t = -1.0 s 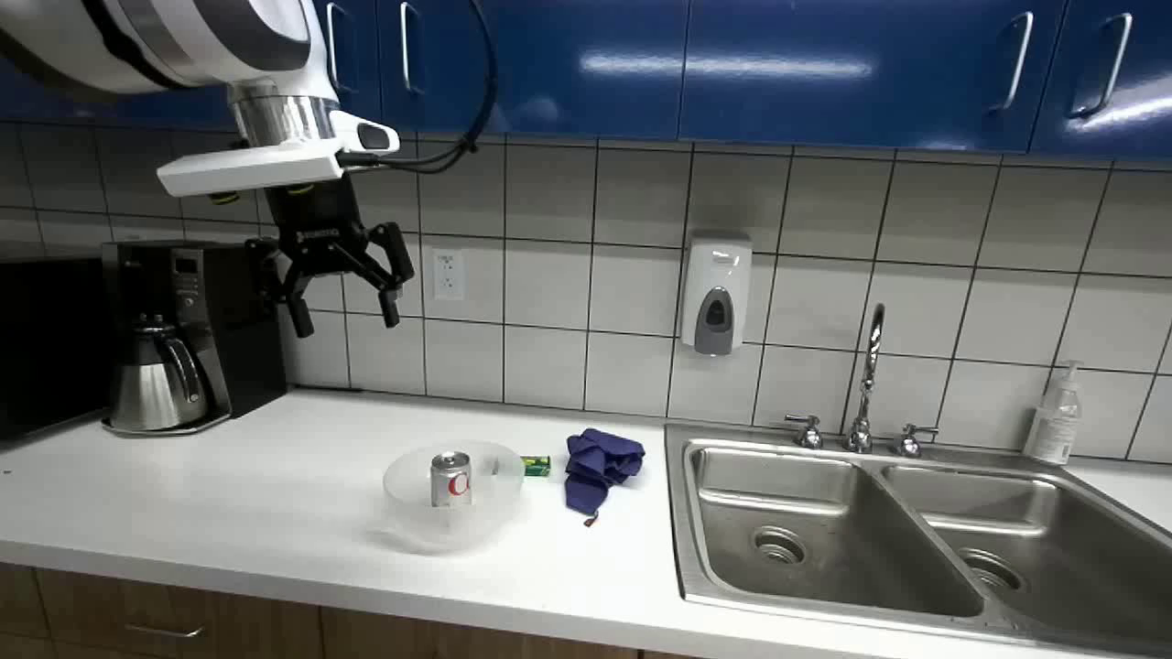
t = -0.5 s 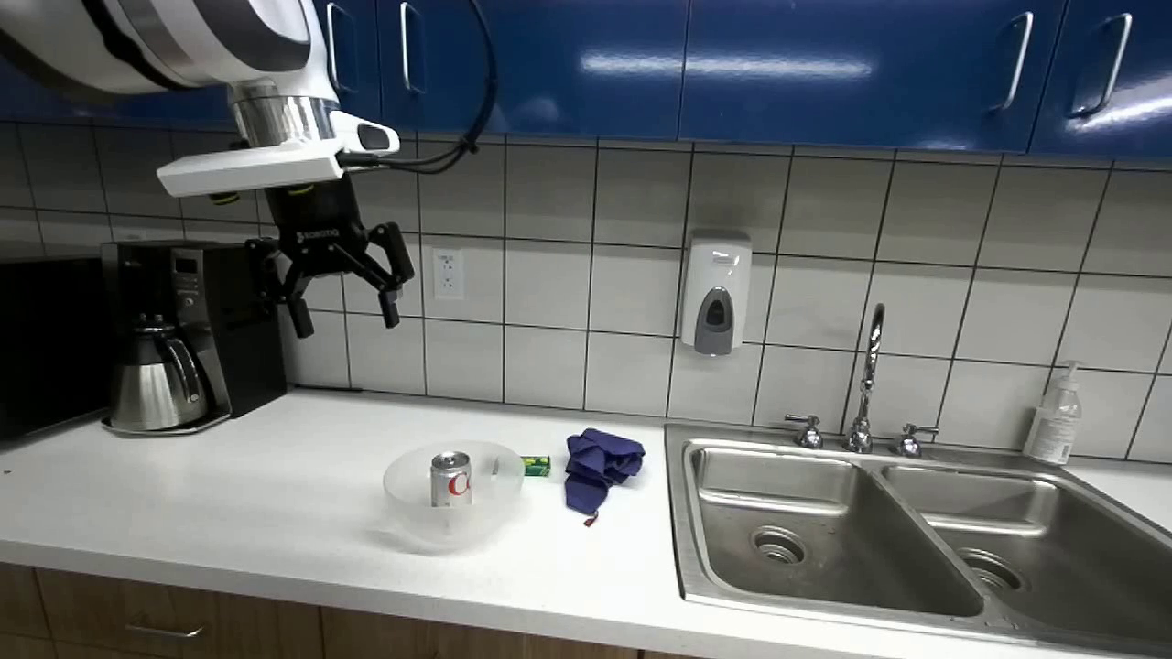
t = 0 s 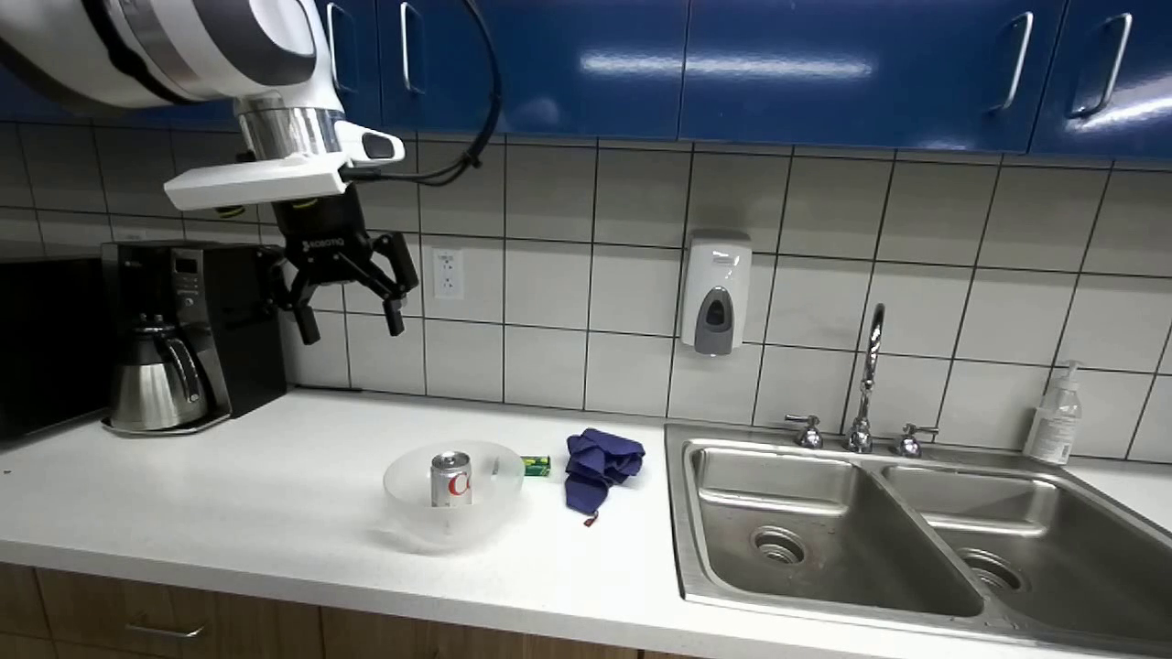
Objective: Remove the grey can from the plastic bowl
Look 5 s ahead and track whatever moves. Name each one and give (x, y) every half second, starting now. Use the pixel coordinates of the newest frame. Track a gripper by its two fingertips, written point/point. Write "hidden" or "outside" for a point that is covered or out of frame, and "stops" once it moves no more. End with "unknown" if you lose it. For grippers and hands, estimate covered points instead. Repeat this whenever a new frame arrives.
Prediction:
gripper: (397, 332)/(317, 342) (421, 361)/(347, 367) (449, 408)/(382, 410) (467, 431)/(405, 434) (479, 445)/(420, 447) (481, 456)/(423, 459) (481, 467)/(424, 470) (481, 482)/(424, 485) (487, 494)/(430, 496) (480, 499)/(441, 500) (481, 494)/(442, 496)

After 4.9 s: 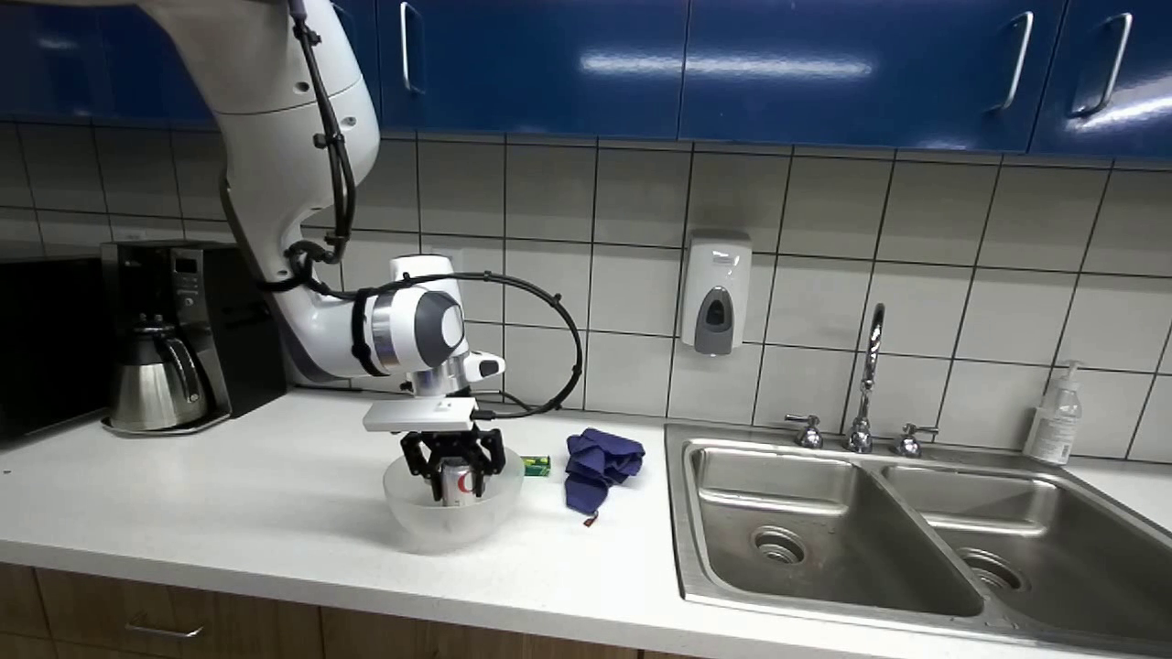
grey soda can: (458, 491) (466, 460) (461, 422) (423, 389) (371, 383) (338, 408) (319, 447) (311, 470) (306, 485) stops
gripper: (481, 497)/(441, 499) (486, 471)/(448, 473) (484, 426)/(446, 428) (446, 392)/(407, 393) (390, 382)/(350, 383) (356, 406)/(314, 409) (342, 448)/(299, 451) (332, 472)/(289, 476) (328, 484)/(285, 489) (335, 481)/(277, 488) (340, 468)/(279, 475)

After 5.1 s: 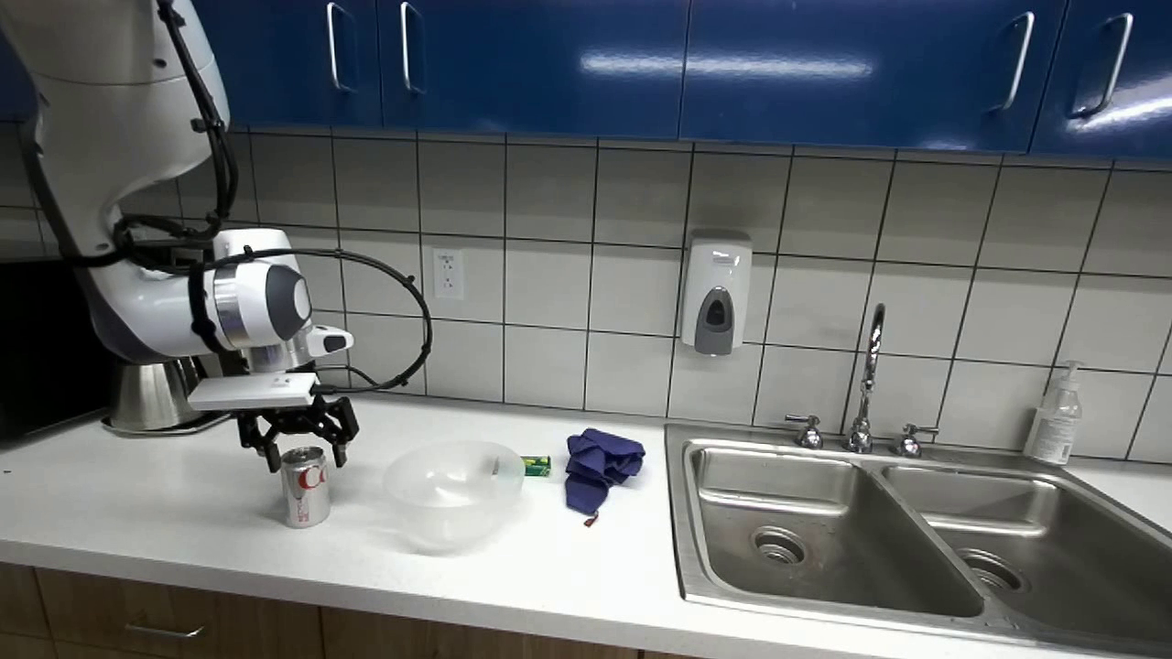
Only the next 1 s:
gripper: (340, 463)/(279, 469) (341, 430)/(280, 436) (329, 397)/(264, 403)

